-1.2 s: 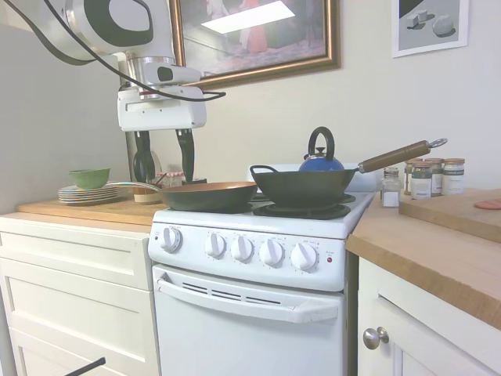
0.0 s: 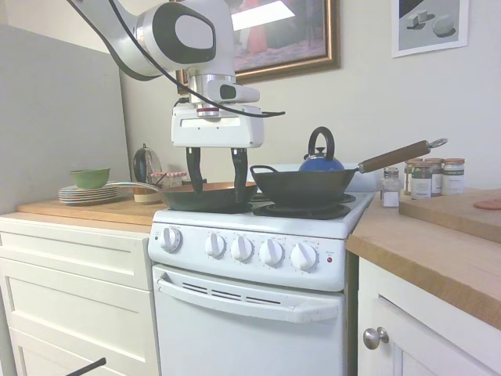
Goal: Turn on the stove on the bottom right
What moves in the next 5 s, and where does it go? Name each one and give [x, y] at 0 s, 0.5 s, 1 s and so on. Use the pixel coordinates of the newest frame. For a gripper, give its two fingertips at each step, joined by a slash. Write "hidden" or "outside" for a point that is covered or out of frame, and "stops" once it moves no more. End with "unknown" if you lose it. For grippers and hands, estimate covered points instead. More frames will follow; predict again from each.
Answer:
gripper: [234, 196]/[202, 192] [265, 210]/[230, 206] [273, 214]/[242, 211] [268, 213]/[251, 212] [266, 217]/[264, 217] [279, 230]/[279, 230] [296, 240]/[296, 240] [303, 245]/[303, 245] [307, 246]/[307, 246] [305, 246]/[305, 246] [301, 245]/[301, 245]

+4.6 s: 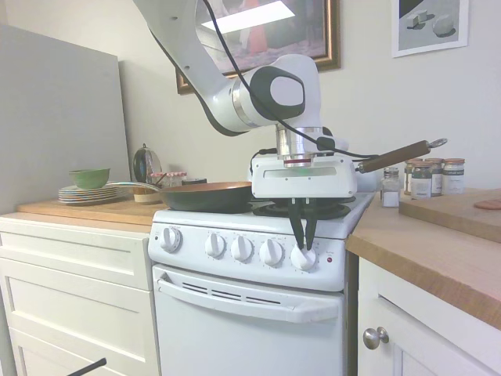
gripper: [304, 245]/[304, 245] [296, 247]/[296, 247] [291, 254]/[291, 254] [292, 266]/[292, 266] [293, 266]/[293, 266] [294, 266]/[294, 266] [292, 276]/[292, 276] [290, 280]/[290, 280] [295, 265]/[295, 265] [264, 263]/[264, 263] [252, 257]/[240, 256]

